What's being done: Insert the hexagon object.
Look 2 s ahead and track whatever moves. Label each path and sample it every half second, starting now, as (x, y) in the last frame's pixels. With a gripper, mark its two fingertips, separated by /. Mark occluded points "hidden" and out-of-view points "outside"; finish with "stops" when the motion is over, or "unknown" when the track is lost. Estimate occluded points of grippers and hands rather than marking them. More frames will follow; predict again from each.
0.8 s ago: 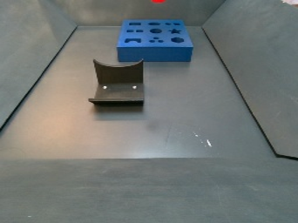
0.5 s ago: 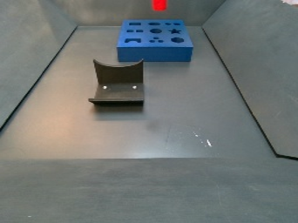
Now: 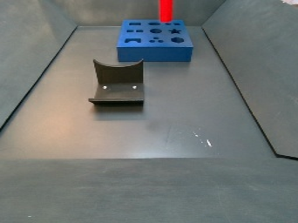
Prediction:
red hexagonal peg: (166, 7) (180, 13) (180, 16) (179, 20) (177, 25)
robot gripper: outside outside outside (171, 7)/(187, 10) (170, 13)/(186, 16)

